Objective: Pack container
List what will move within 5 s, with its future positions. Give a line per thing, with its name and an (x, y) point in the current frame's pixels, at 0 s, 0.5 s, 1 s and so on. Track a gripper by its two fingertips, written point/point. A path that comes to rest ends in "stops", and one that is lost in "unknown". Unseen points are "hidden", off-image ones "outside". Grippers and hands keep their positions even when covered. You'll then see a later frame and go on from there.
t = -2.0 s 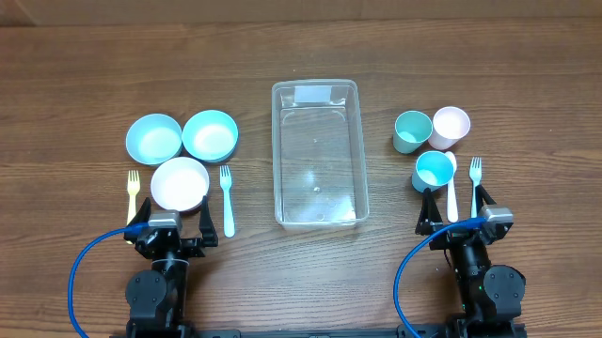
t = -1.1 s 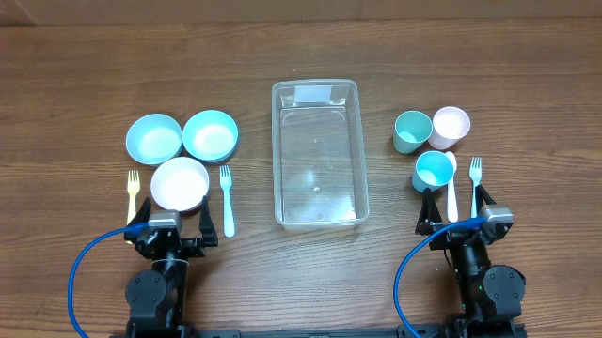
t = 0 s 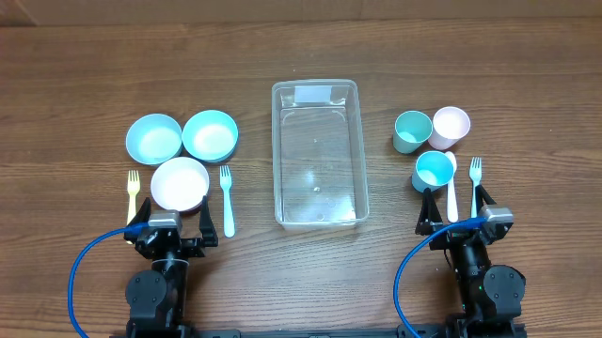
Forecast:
blue bowl: (211, 135) (211, 135) (211, 135) (211, 135) (211, 135) hidden (199, 120) (261, 69) (305, 112) (305, 115) (312, 122)
robot's left gripper: (152, 199)/(203, 198) (150, 199)/(202, 197) (142, 148)/(202, 154) (179, 161)/(223, 162) (213, 129)/(247, 146) (219, 128)/(236, 139) (225, 131)/(226, 131) (291, 95)/(291, 95) (328, 138)/(328, 138) (323, 134)/(324, 135) (291, 98)/(321, 125)

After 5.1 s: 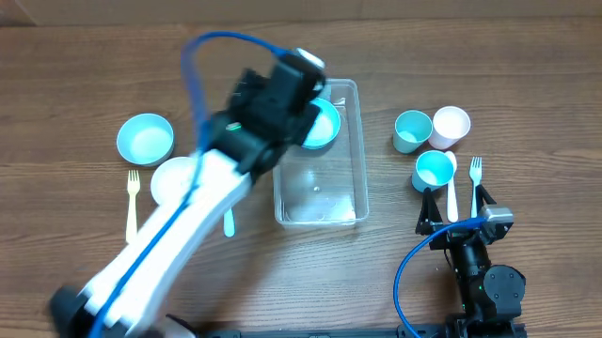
white bowl: (180, 184) (178, 184) (173, 184) (161, 146) (211, 124) (278, 108) (307, 105) (314, 121) stops
robot's left gripper: (253, 86)/(299, 109) (184, 197)/(230, 180) (181, 192)/(213, 180) (193, 155)/(193, 155) (324, 113)/(324, 113) (326, 122)/(326, 123) (328, 123)/(328, 123) (313, 107)/(338, 133) (140, 144)/(175, 135) (160, 147)/(177, 147) (162, 140)/(172, 141)

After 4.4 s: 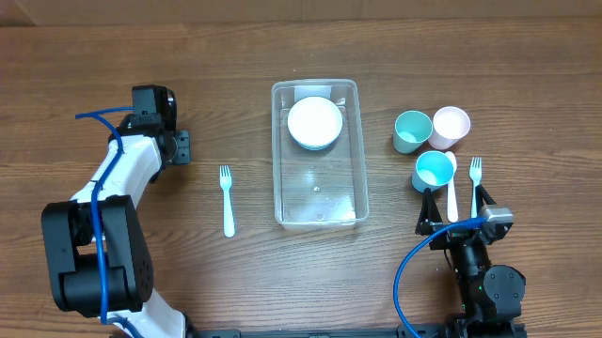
light teal bowl: hidden hidden hidden (206, 85) (305, 92) (314, 121) stops
robot's left gripper: (159, 150)/(178, 149) (162, 140)/(172, 141) (170, 145)/(170, 145) (244, 76)/(245, 76) (333, 120)/(333, 121) (325, 119)/(330, 124) (216, 174)/(240, 173) (193, 226)/(225, 213) (186, 188)/(211, 180) (174, 186)/(211, 174) (136, 115)/(191, 104)

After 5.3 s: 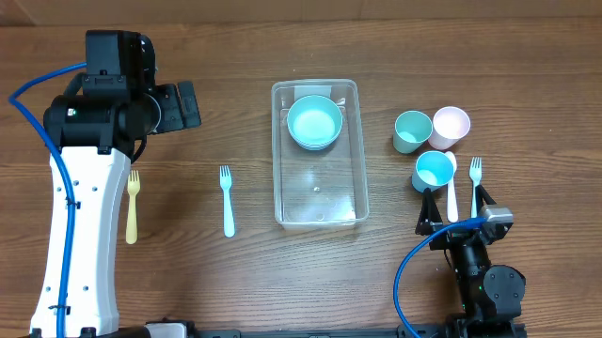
blue cup: (433, 172) (433, 172) (433, 172) (433, 172) (432, 172) (409, 164) (327, 140) (328, 149) (329, 159) stops
robot's right gripper: (427, 190)/(475, 188) (469, 158)/(529, 164) (433, 153)/(479, 159) (441, 162)/(471, 170) (437, 176)/(451, 180) (446, 164)/(446, 164) (338, 140)/(338, 140) (330, 152)/(331, 152) (336, 154)/(339, 153) (426, 102)/(459, 107) (462, 125)/(490, 141)

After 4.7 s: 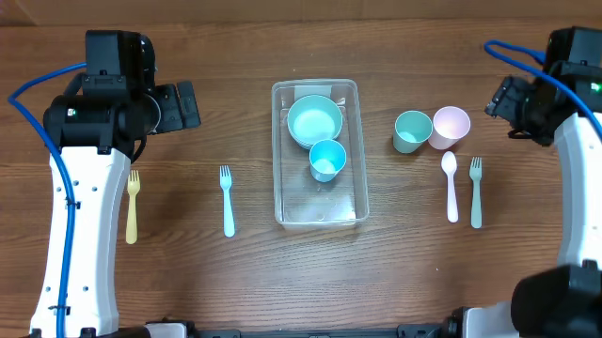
pale pink cup: (450, 127) (454, 121) (458, 115) (435, 115) (348, 140) (330, 155) (328, 158) stops
teal green cup: (412, 131) (412, 131) (412, 131) (412, 131) hidden (412, 131) (412, 131) (412, 131) (412, 111) (344, 136) (325, 150)
robot's right gripper: (493, 106)/(527, 125) (455, 133)/(477, 146) (462, 140)/(462, 140) (466, 111)/(466, 111) (361, 143)/(362, 143) (329, 147)/(360, 139) (412, 123)/(446, 133) (425, 137)/(431, 139) (434, 125)/(435, 125) (352, 137)/(352, 137) (344, 143)/(344, 143)

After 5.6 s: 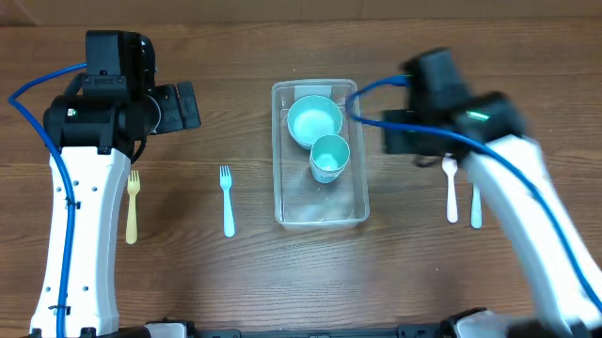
light blue fork: (228, 201) (228, 201) (228, 201) (228, 201) (227, 200) (246, 191) (279, 177) (294, 175) (287, 185) stops
yellow fork: (133, 207) (133, 207) (133, 207) (133, 207) (133, 207) (133, 207) (133, 207) (133, 207) (133, 207) (137, 206) (148, 205)
robot's left gripper: (135, 115)/(190, 104) (135, 116)/(190, 105) (134, 93)/(189, 83) (208, 184)/(252, 180) (212, 206)/(230, 202) (223, 185)/(226, 185) (295, 152)/(297, 152) (290, 164)/(298, 164) (155, 179)/(186, 166) (85, 248)/(122, 218) (85, 244)/(126, 218)
robot's right gripper: (384, 136)/(417, 135) (453, 174)/(500, 193) stops

